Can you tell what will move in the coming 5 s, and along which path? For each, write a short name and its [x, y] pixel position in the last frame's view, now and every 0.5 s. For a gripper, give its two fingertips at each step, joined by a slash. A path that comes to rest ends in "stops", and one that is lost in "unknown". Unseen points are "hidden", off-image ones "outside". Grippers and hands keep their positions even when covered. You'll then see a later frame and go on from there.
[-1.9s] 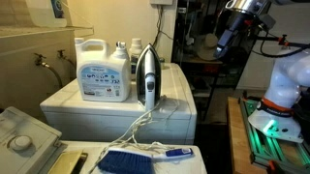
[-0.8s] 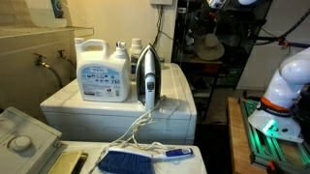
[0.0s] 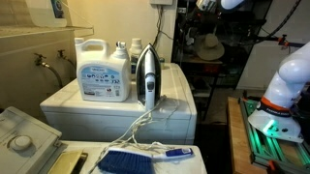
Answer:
gripper: [192, 36]/[181, 36] [185, 42]/[175, 41] [180, 48]/[169, 47] [174, 54]/[164, 54] [172, 56]/[162, 56] [171, 55]/[161, 55] [168, 59]/[158, 59] [166, 60]/[156, 59] [165, 61]/[155, 60] [165, 60]/[155, 60] [163, 61]/[157, 61]

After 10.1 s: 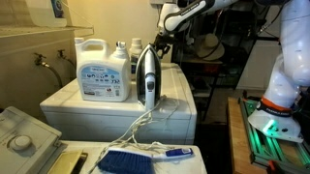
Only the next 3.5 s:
small dark block: [159, 57] [159, 57] [159, 57] [161, 58] [165, 65] [168, 73] stops
gripper: [161, 58]/[155, 58] [161, 58]/[155, 58] [162, 59]/[156, 59] [162, 59]/[156, 59] [170, 65]/[163, 66] [173, 71]/[165, 72] [172, 59]/[160, 58] [179, 42]/[170, 41]

